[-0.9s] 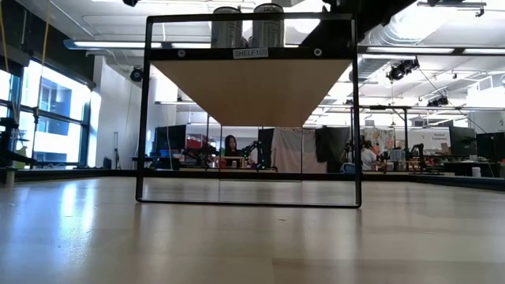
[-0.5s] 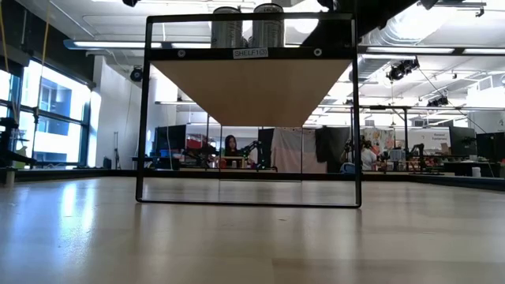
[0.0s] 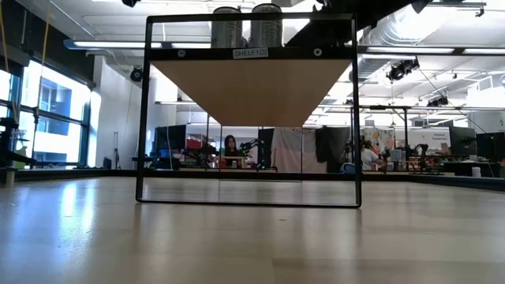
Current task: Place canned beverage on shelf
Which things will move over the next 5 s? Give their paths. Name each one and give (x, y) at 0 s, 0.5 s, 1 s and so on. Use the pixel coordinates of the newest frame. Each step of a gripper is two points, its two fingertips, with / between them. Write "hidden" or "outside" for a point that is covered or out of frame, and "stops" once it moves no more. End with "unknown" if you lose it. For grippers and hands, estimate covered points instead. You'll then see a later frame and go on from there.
robot's left gripper: outside outside outside outside outside outside outside (129, 6)/(129, 6) stops
robot's right gripper: (285, 50)/(285, 50) (277, 55)/(277, 55) (277, 56)/(277, 56) (289, 19)/(289, 19) outside outside outside outside outside outside (396, 19)/(396, 19)

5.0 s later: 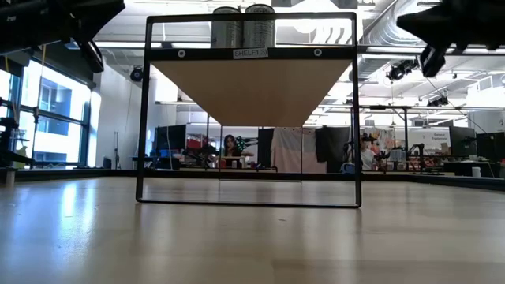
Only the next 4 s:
robot's left gripper: (126, 4)/(126, 4) (127, 7)/(127, 7) (129, 13)/(129, 13) (130, 34)/(130, 34) (130, 57)/(130, 57) stops
robot's right gripper: (396, 19)/(396, 19) (403, 33)/(403, 33) (399, 68)/(399, 68) stops

